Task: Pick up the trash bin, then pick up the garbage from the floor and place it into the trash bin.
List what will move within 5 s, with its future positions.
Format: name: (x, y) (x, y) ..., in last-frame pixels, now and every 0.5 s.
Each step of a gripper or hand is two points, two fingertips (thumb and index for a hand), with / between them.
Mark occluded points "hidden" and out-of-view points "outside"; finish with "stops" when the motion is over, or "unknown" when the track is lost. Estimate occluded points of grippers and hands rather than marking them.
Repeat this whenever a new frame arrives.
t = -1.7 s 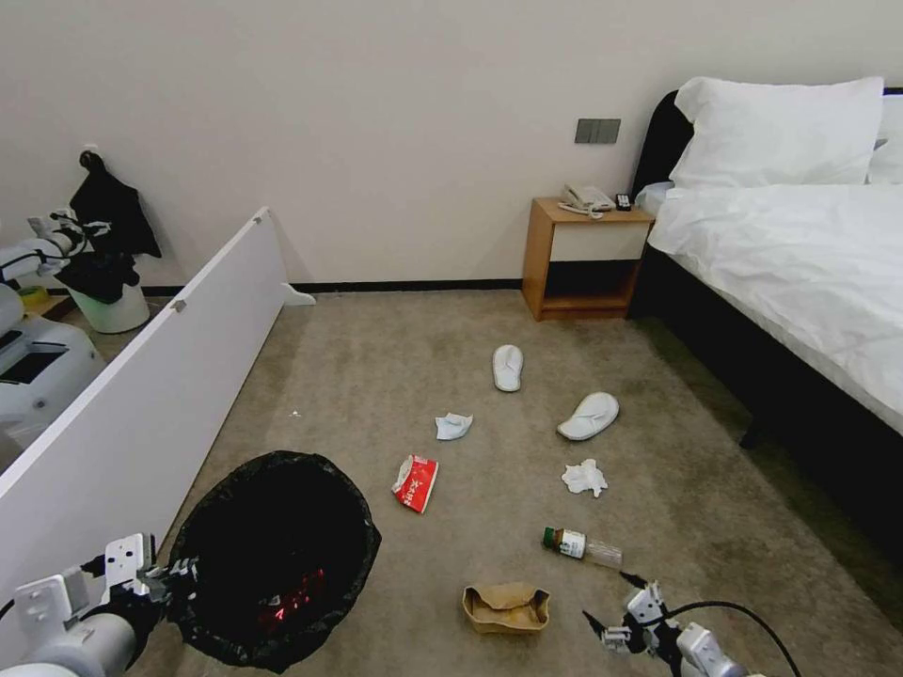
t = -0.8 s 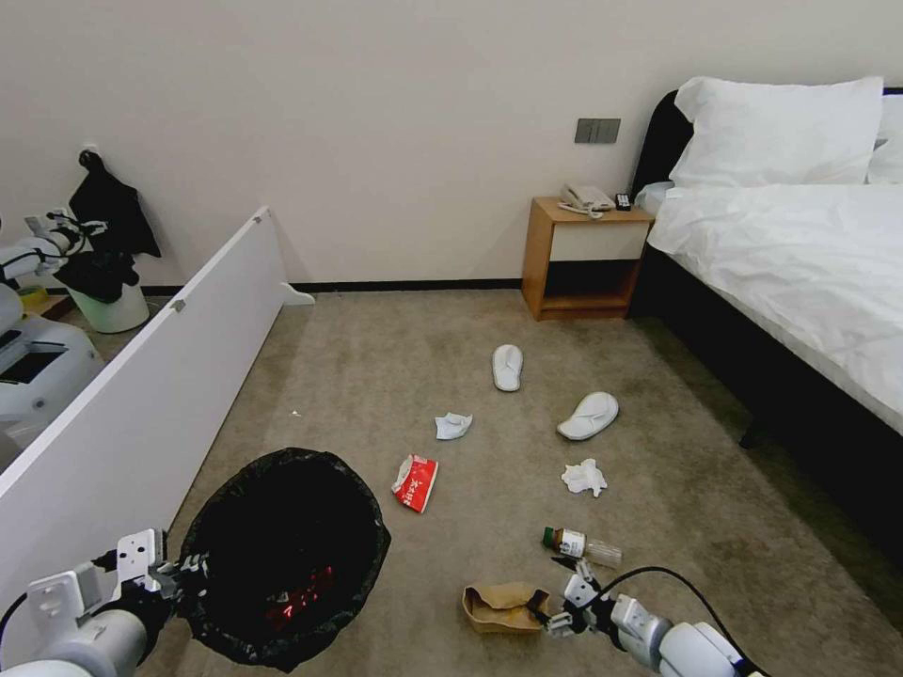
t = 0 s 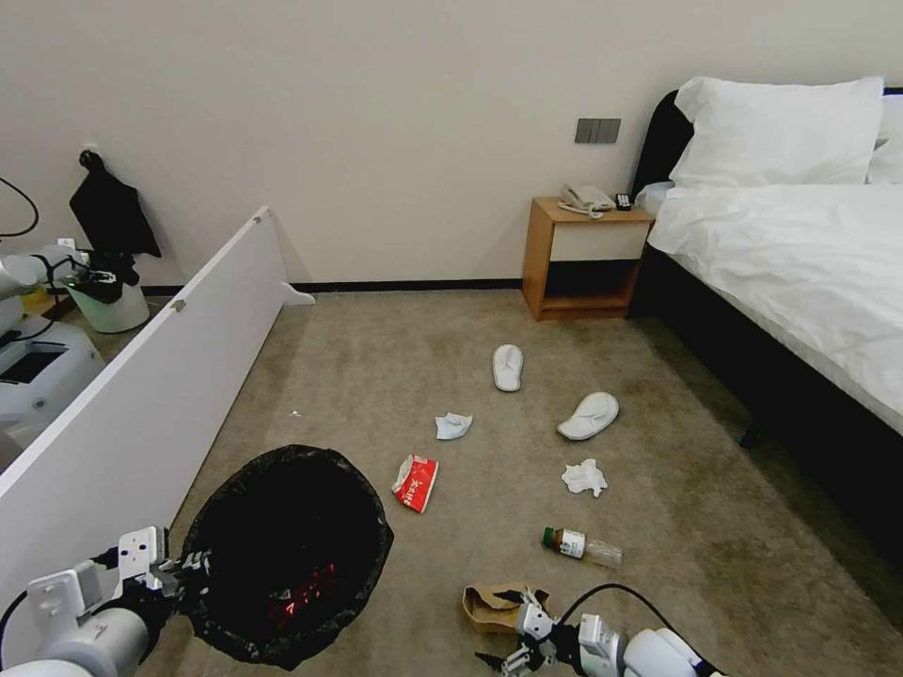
trash bin with black liner: (286, 556) (285, 555) (284, 554) (284, 554) (286, 556) (292, 559) (302, 560) (315, 567) (316, 570) (308, 576) (304, 571)
brown paper bag: (506, 608) (520, 616) (528, 606) (527, 602) (533, 577) (547, 526) (549, 426) (504, 346) (374, 340) (289, 413) (296, 483)
robot's left gripper: (209, 547)/(211, 547) (208, 546)/(210, 545) (208, 546)/(210, 546) (207, 546)/(209, 546) (207, 545)/(209, 545) (215, 548)/(217, 548) (228, 545)/(229, 544) (242, 552)/(243, 552) (242, 552)/(244, 552) (238, 549)/(240, 549) (231, 549)/(232, 548)
robot's right gripper: (499, 598)/(480, 657) (528, 622)/(506, 674) (547, 623)/(526, 673) (537, 622)/(527, 645) (536, 617)/(536, 617) (548, 554)/(548, 555) (529, 455)/(529, 456) (448, 380)/(448, 380) (331, 398)/(331, 399) (258, 482)/(258, 483) (301, 556)/(301, 556)

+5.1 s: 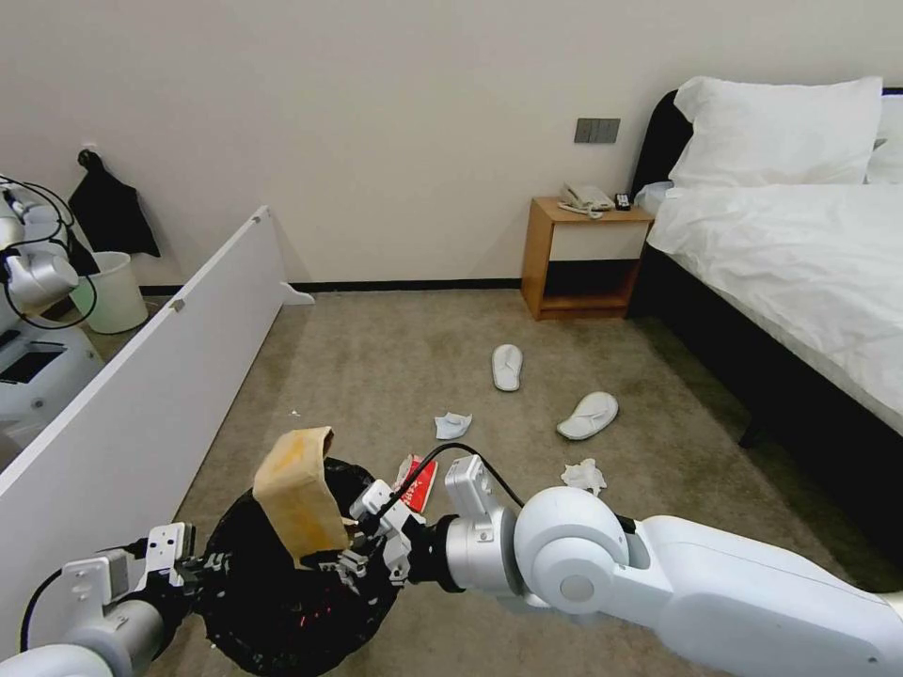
trash bin with black liner: (303, 570) (306, 573) (315, 573) (322, 574) (320, 573) (311, 573) (302, 573) (288, 584) (273, 599) (266, 603) (265, 600)
brown paper bag: (302, 496) (306, 512) (310, 534) (334, 617) (330, 616) (321, 614) (312, 612) (299, 627) (285, 646) stops
plastic bottle with green cap: hidden hidden hidden hidden hidden hidden (583, 547) (583, 547) (583, 547) (585, 555) (588, 568)
robot's left gripper: (231, 549)/(232, 549) (236, 550)/(238, 550) (246, 554)/(248, 554) (251, 555)/(252, 555) (250, 555)/(251, 554) (243, 554)/(245, 554) (225, 560)/(227, 559) (211, 570)/(212, 569) (188, 615)/(190, 614) (190, 605)/(191, 604) (188, 603)/(190, 602)
robot's right gripper: (308, 563)/(308, 563) (318, 579)/(318, 579) (319, 579)/(317, 581) (344, 575)/(308, 609) (356, 563)/(296, 620) (390, 413)/(333, 442) (586, 379)/(529, 388) (738, 436)/(665, 443) (757, 565)/(678, 569) (718, 596)/(645, 601) (718, 596)/(645, 602)

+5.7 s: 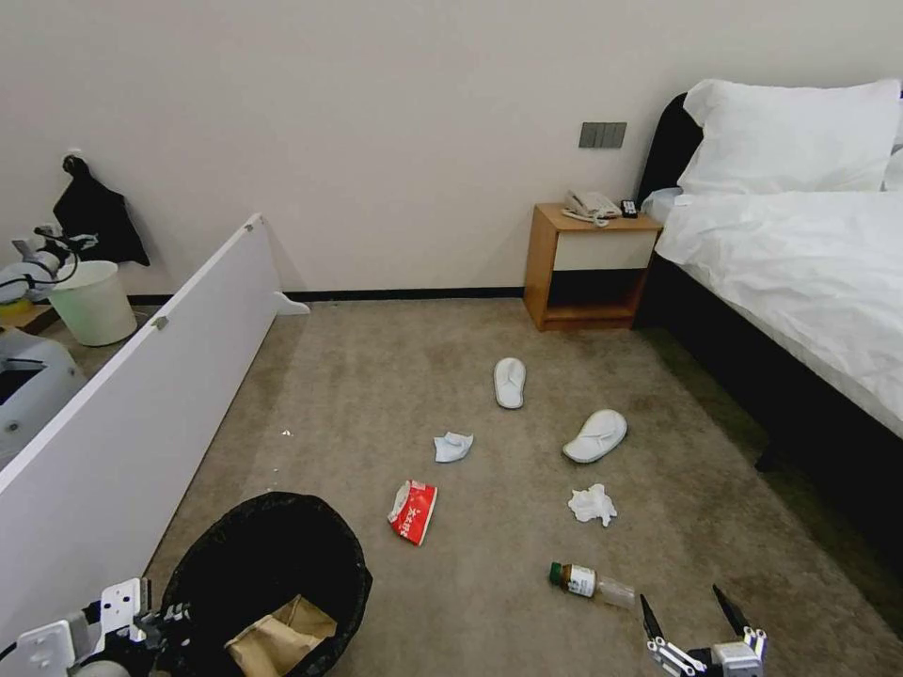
trash bin with black liner: (264, 595) (264, 595) (264, 595) (263, 593) (263, 590) (260, 586) (257, 583) stops
brown paper bag: (279, 639) (281, 639) (281, 639) (280, 636) (280, 633) (276, 628) (273, 623) stops
plastic bottle with green cap: (593, 585) (602, 619) (610, 645) (611, 650) (611, 650) (611, 650) (611, 650) (610, 650) (604, 646) (601, 644) (597, 613)
red and white paper wrapper: (413, 511) (411, 536) (411, 555) stops
robot's left gripper: (187, 600)/(189, 600) (188, 600)/(190, 599) (188, 600)/(190, 600) (187, 595)/(189, 594) (186, 590)/(188, 589) (183, 589)/(185, 588) (174, 581)/(176, 580) stops
robot's right gripper: (717, 596)/(644, 603) (717, 596)/(644, 604) (719, 599)/(646, 606) (701, 633)/(638, 652) (679, 639)/(629, 671) (651, 625)/(612, 664) (616, 625)/(584, 667) (615, 622)/(584, 664) (613, 625)/(586, 662) (608, 644)/(597, 660) (607, 643)/(598, 655)

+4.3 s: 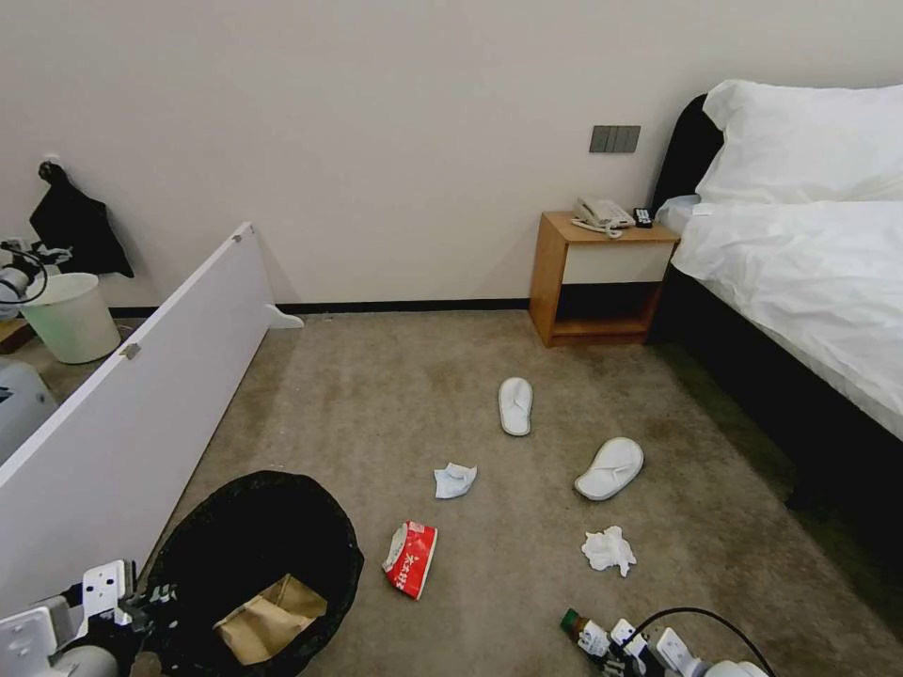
trash bin with black liner: (254, 578) (254, 578) (269, 580) (279, 584) (274, 582) (268, 580) (264, 581) (266, 580) (273, 576) (280, 572) (273, 569)
brown paper bag: (269, 618) (269, 618) (284, 622) (291, 630) (287, 626) (282, 621) (280, 617) (282, 615) (290, 616) (299, 601) (293, 595)
plastic bottle with green cap: (601, 645) (601, 643) (591, 568) (547, 409) (375, 401) (203, 394) (177, 430) (246, 469) (274, 489) hidden hidden
robot's left gripper: (173, 580)/(175, 579) (173, 579)/(175, 579) (189, 578)/(191, 577) (201, 580)/(203, 579) (197, 582)/(199, 582) (188, 575)/(190, 575) (186, 571)/(188, 570) (184, 573)/(186, 572) (192, 572)/(194, 571) (203, 574)/(205, 573) (203, 574)/(205, 574)
robot's right gripper: (610, 638)/(594, 661) (607, 647)/(599, 660) (594, 571)/(584, 581) (542, 405)/(529, 414) (424, 312)/(412, 323) (173, 340)/(154, 359) (171, 443)/(154, 465) (244, 464)/(230, 483) (274, 481)/(262, 498) (284, 485)/(254, 533) (279, 466)/(238, 534)

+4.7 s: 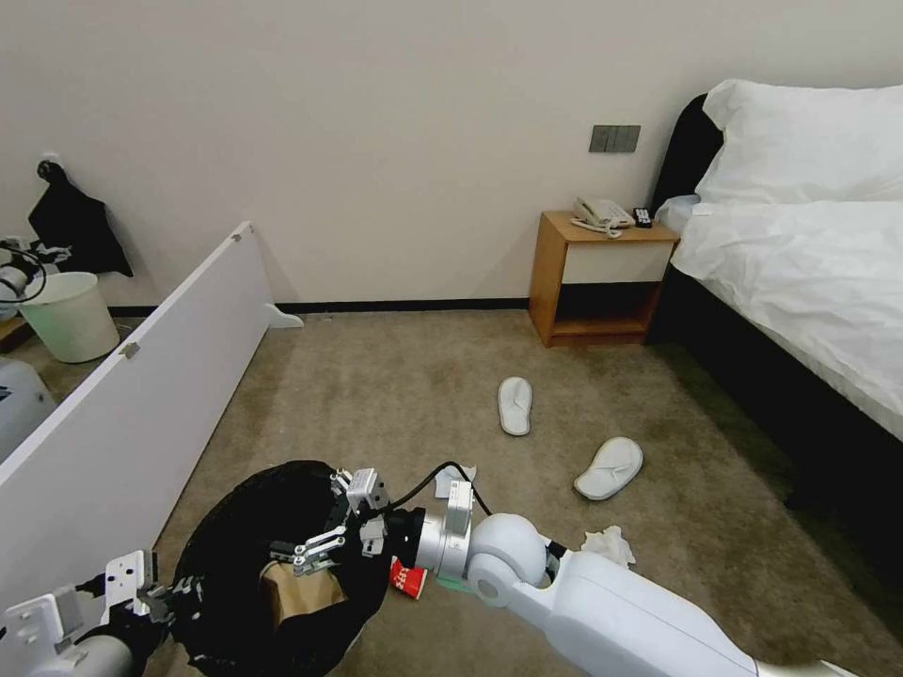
trash bin with black liner: (282, 570) (267, 569) (251, 568) (236, 567) (240, 565) stops
brown paper bag: (302, 591) (286, 597) (271, 603) (255, 609) (259, 606) (262, 606) (264, 608) (265, 611) stops
human hand: outside outside outside outside outside outside outside outside (31, 142)/(44, 148) (47, 161)/(61, 167) (50, 168)/(62, 170)
robot's left gripper: (204, 573)/(206, 572) (192, 575)/(194, 575) (162, 575)/(163, 574) (154, 571)/(156, 570) (159, 568)/(161, 567) (163, 566)/(165, 565) (164, 565)/(165, 565) (164, 570)/(166, 570) (165, 575)/(167, 574) stops
robot's right gripper: (289, 481)/(252, 543) (281, 423)/(235, 487) (400, 367)/(354, 382) (430, 425)/(385, 438) (428, 487)/(383, 507) (445, 519)/(400, 536) (453, 539)/(408, 548) (447, 526)/(404, 534) (430, 522)/(386, 530) (460, 536)/(419, 544) (447, 535)/(406, 545)

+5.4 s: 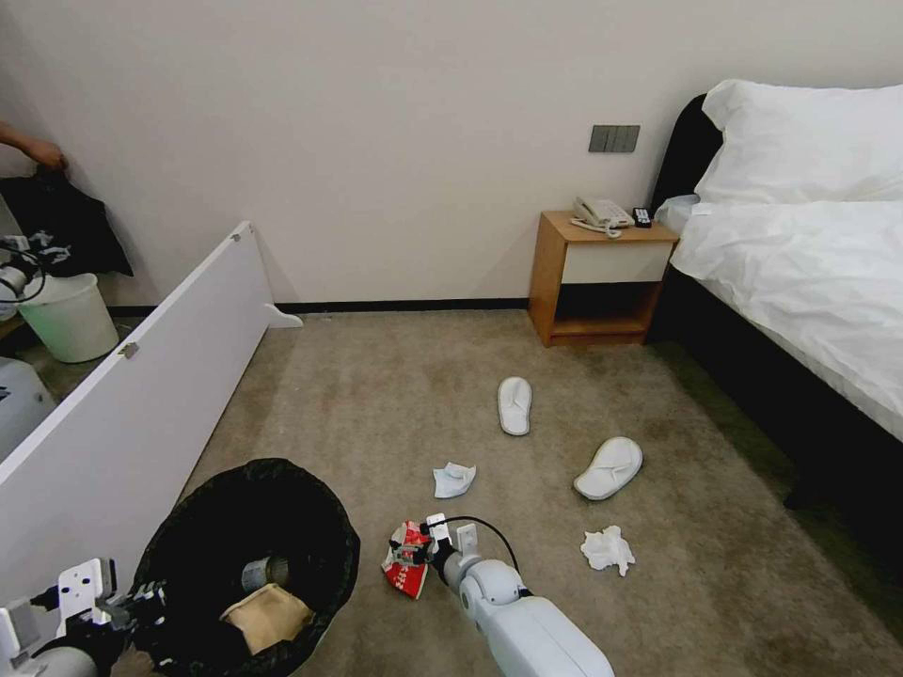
trash bin with black liner: (246, 570) (246, 569) (247, 569) (249, 569) (250, 570) (250, 570) (253, 569) (256, 567) (269, 566) (276, 564) (292, 562)
brown paper bag: (267, 616) (270, 615) (273, 614) (273, 615) (274, 616) (274, 615) (275, 613) (278, 611) (286, 608) (292, 607) (308, 603)
plastic bottle with green cap: (265, 573) (267, 571) (268, 570) (269, 572) (269, 572) (269, 571) (272, 570) (275, 567) (285, 565) (293, 563) (308, 561)
red and white paper wrapper: (411, 559) (411, 559) (411, 558) (411, 558) (413, 555) (418, 551) (404, 533) (385, 512) (404, 466) (433, 404) (421, 351)
human hand: (51, 166)/(62, 168) (61, 191)/(72, 201) (68, 206)/(78, 221) outside outside outside outside outside outside outside outside
robot's left gripper: (164, 578)/(166, 577) (165, 576)/(166, 575) (170, 576)/(171, 576) (170, 579)/(172, 578) (170, 579)/(172, 578) (170, 578)/(172, 577) (169, 579)/(171, 578) (175, 572)/(177, 571) (191, 565)/(193, 564) (198, 562)/(200, 561) (216, 553)/(218, 552)
robot's right gripper: (433, 533)/(392, 546) (430, 532)/(390, 544) (435, 544)/(395, 556) (433, 545)/(394, 559) (431, 549)/(404, 558) (422, 553)/(418, 555) (421, 555)/(421, 555) (393, 525)/(392, 525) (416, 478)/(416, 478) (449, 418)/(449, 418) (448, 366)/(448, 366)

